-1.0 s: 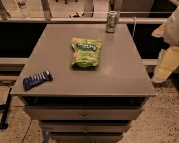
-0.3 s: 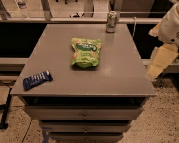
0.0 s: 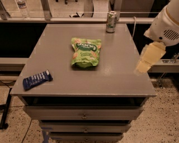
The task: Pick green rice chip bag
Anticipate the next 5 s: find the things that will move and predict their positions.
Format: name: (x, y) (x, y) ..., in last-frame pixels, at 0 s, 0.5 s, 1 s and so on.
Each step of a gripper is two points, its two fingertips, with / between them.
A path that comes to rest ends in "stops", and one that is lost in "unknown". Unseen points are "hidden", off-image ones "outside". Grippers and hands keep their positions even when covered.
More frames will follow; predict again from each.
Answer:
robot gripper: (138, 73)/(145, 34) (134, 71)/(144, 34) (127, 67)/(140, 33) (102, 54)/(122, 28) (84, 44)/(113, 27) (77, 47)/(110, 33) (71, 50)/(105, 40) (66, 51)/(99, 40) (66, 53)/(95, 44) (73, 53)/(90, 47) (79, 53)/(86, 50)

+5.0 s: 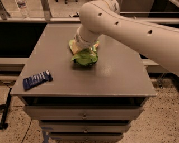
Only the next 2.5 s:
green rice chip bag: (84, 52) (84, 50) (82, 48) (82, 39) (83, 33) (83, 30)
robot gripper: (79, 53)/(86, 50) (79, 51)/(85, 48) (77, 47)/(84, 44) (78, 37)/(84, 35) (80, 30)/(86, 28) (80, 28)/(86, 25)

